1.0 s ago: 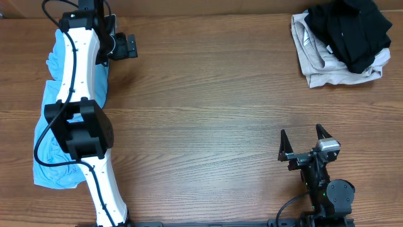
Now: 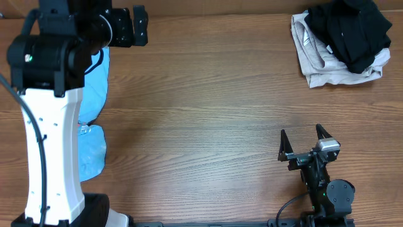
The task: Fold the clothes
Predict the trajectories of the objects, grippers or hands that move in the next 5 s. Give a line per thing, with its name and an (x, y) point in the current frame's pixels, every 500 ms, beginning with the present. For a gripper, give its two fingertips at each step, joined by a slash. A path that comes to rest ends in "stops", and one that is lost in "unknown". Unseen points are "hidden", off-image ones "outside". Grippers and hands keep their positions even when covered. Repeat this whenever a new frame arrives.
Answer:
robot's left gripper: (104, 16)/(146, 17) (102, 14)/(145, 15) (117, 25)/(154, 27) (119, 69)/(154, 73) (112, 105)/(146, 107) (107, 112)/(142, 114) (107, 123)/(142, 125) (102, 124)/(139, 126) (99, 125)/(136, 127) (106, 132)/(140, 133) (105, 134)/(139, 134)

